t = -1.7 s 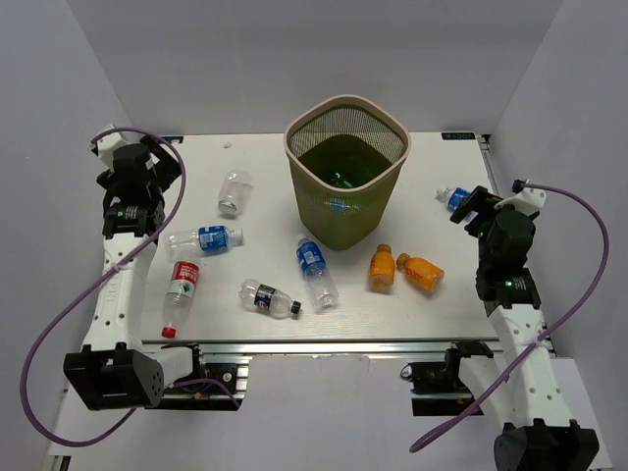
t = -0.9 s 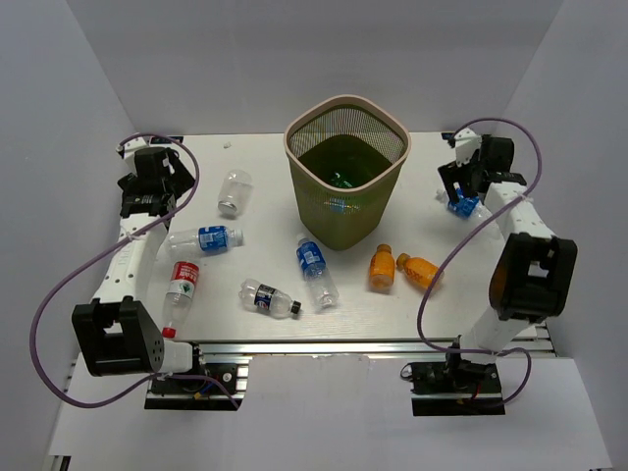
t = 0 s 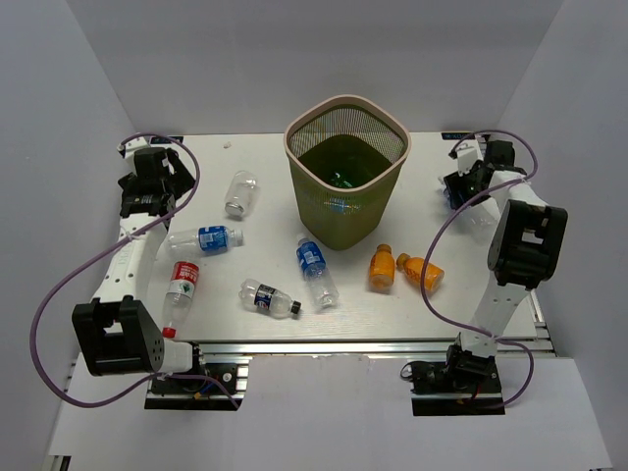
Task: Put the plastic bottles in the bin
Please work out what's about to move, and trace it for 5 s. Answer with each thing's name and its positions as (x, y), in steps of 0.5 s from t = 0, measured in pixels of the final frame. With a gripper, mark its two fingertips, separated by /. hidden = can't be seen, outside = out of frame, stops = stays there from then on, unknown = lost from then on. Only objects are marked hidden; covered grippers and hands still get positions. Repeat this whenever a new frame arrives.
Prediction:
blue-label water bottle: (467, 207) (413, 163) (363, 132) (343, 201) stops
clear unlabeled bottle: (240, 193) (233, 192) (228, 192) (238, 193) (240, 193) (240, 190) (287, 154) (337, 116) (350, 183) stops
robot's left gripper: (154, 197)/(183, 179) (172, 205)/(200, 189) (184, 201)/(211, 188) (198, 200)/(225, 191) (221, 195)/(244, 189) (231, 190)/(250, 186) (220, 136)/(242, 133) (336, 97)/(356, 120) (338, 103)/(364, 121) (208, 95)/(244, 93) (179, 179)/(208, 163)
robot's right gripper: (453, 205)/(471, 196) (439, 108)/(467, 88) (343, 135)/(357, 115) (346, 125)/(370, 106) (445, 129)/(476, 129) (454, 173)/(482, 182) (460, 204)/(488, 218) (446, 223)/(474, 232) (432, 236)/(458, 246) (424, 244)/(452, 248) (410, 266)/(438, 259)

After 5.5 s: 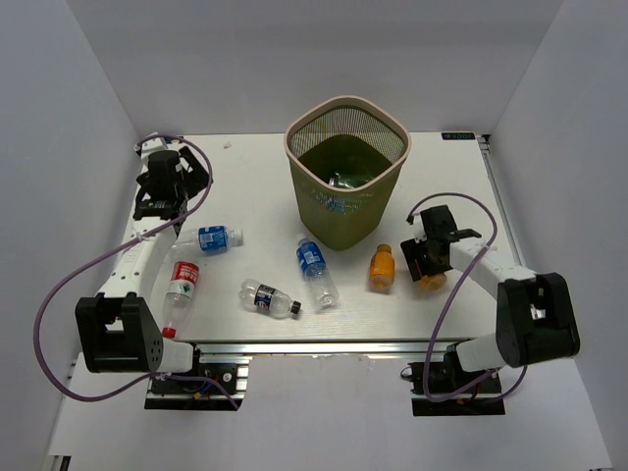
orange juice bottle: (425, 270) (464, 187) (373, 123) (343, 197) (350, 202) stops
blue-label water bottle: (203, 239) (203, 239) (203, 239) (203, 239) (203, 238) (204, 227) (204, 201) (210, 95) (322, 117) (352, 159) (356, 164)
robot's left gripper: (174, 190)/(202, 173) (172, 189)/(200, 171) (178, 210)/(202, 188) (186, 236)/(203, 209) (196, 247)/(207, 218) (204, 241)/(213, 215) (202, 214)/(210, 195) (198, 89)/(213, 74) (327, 100)/(351, 105) (313, 100)/(346, 104) (193, 168)/(223, 151)
robot's right gripper: (415, 276)/(437, 269) (439, 183)/(470, 180) (350, 126)/(376, 108) (366, 110)/(401, 95) (446, 112)/(489, 112) (465, 127)/(507, 131) (486, 188)/(519, 204) (459, 219)/(490, 232) (445, 228)/(475, 238) (428, 233)/(456, 238) (395, 247)/(422, 247)

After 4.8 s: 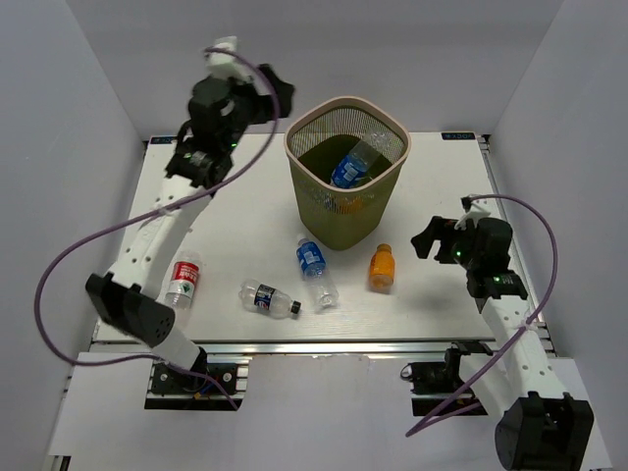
orange juice bottle: (382, 268) (382, 268) (382, 263) (403, 234) (436, 167) (391, 181) (347, 195) (335, 199) stops
blue-label water bottle: (316, 272) (316, 272) (316, 272) (316, 272) (316, 272) (316, 272) (316, 272) (316, 272) (316, 272) (315, 270) (291, 252)
robot's left gripper: (256, 91)/(290, 86) (188, 201)/(216, 182) (182, 215)/(210, 195) (182, 218)/(210, 198) (183, 218)/(211, 199) (187, 221)/(215, 201) (190, 222)/(218, 203) stops
robot's right gripper: (412, 239)/(440, 240) (381, 255)/(406, 256) (368, 266)/(392, 271) (391, 246)/(412, 252) (414, 155)/(440, 156) (337, 143)/(365, 132) (334, 147)/(363, 128) (303, 259)/(325, 232) (302, 280)/(329, 262) (311, 287)/(332, 277) (301, 269)/(316, 258)

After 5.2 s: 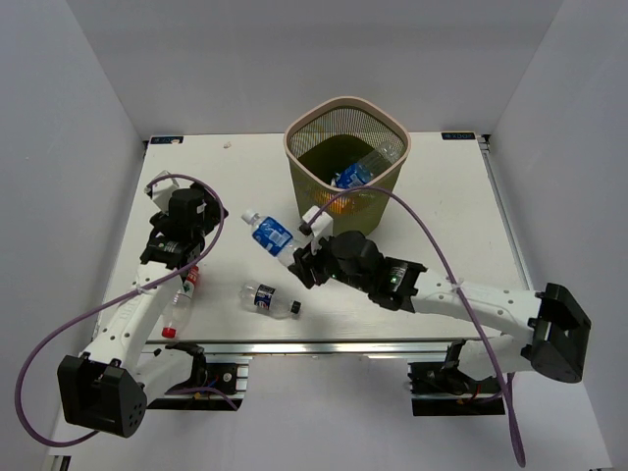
blue-label water bottle: (281, 244) (318, 122) (328, 171) (324, 167) stops
robot's left gripper: (189, 226)/(215, 205) (184, 229)/(210, 208) (178, 240)/(202, 215) (169, 272)/(191, 244) (167, 285)/(186, 255) (178, 294)/(177, 260) (187, 297)/(180, 265) (189, 303)/(181, 272) (185, 281)/(179, 249) (164, 251)/(185, 224) (166, 266)/(198, 256)
robot's right gripper: (289, 266)/(302, 251) (317, 149)/(335, 137) (329, 155)/(359, 137) (421, 106)/(461, 96) (480, 124)/(517, 126) (483, 132)/(519, 135) (483, 134)/(519, 137) (478, 137)/(514, 138) (478, 138)/(514, 139) (476, 142)/(511, 142) (466, 149)/(499, 148)

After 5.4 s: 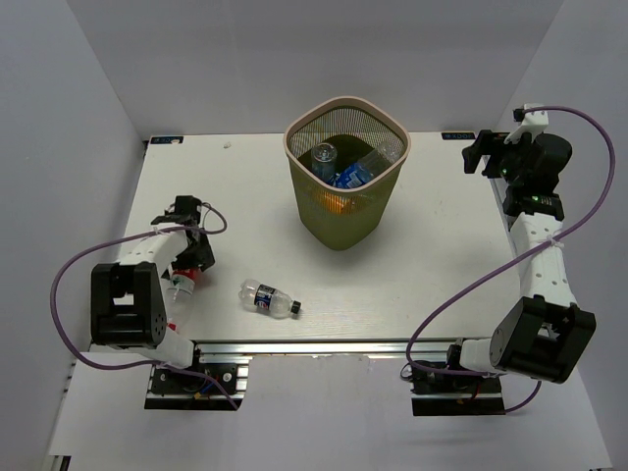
red-label bottle with red cap: (182, 286) (188, 267) (191, 178) (295, 72) (349, 117) (346, 141) (345, 147) stops
small dark-label bottle with black cap: (269, 298) (269, 298) (269, 298) (269, 298) (269, 298) (269, 298) (269, 298) (269, 298) (269, 299) (265, 292) (275, 203)
robot's left gripper: (168, 277)/(200, 270) (179, 278)/(194, 274) (182, 165)/(198, 156) (306, 65)/(317, 59) (340, 98)/(362, 95) (313, 92)/(343, 91) (203, 156)/(233, 141) (183, 221)/(207, 197) (176, 234)/(199, 209) stops
robot's right gripper: (465, 150)/(498, 148) (465, 150)/(497, 150) (475, 140)/(510, 142) (475, 154)/(509, 159) (467, 160)/(500, 163) (453, 169)/(484, 168) (365, 213)/(386, 184) (279, 292)/(287, 259) (267, 317)/(272, 289) (262, 302)/(266, 284) (267, 219)/(277, 197)

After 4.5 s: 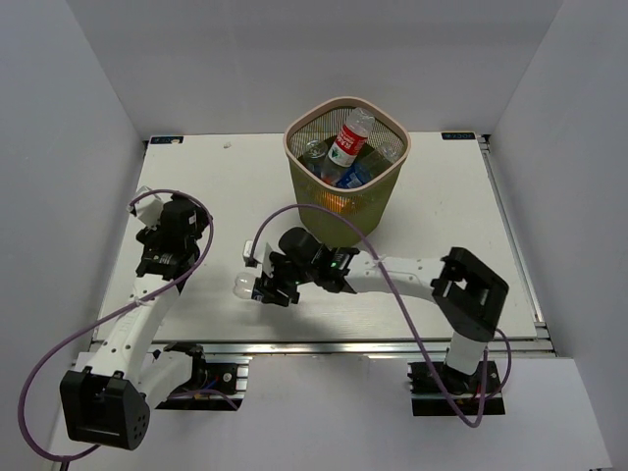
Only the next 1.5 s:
small dark-label bottle with black cap: (265, 290) (277, 193) (327, 177) (332, 176)
robot's right gripper: (261, 300)/(265, 281) (272, 203)/(284, 182) (319, 154)/(342, 132) (348, 138)/(380, 119)

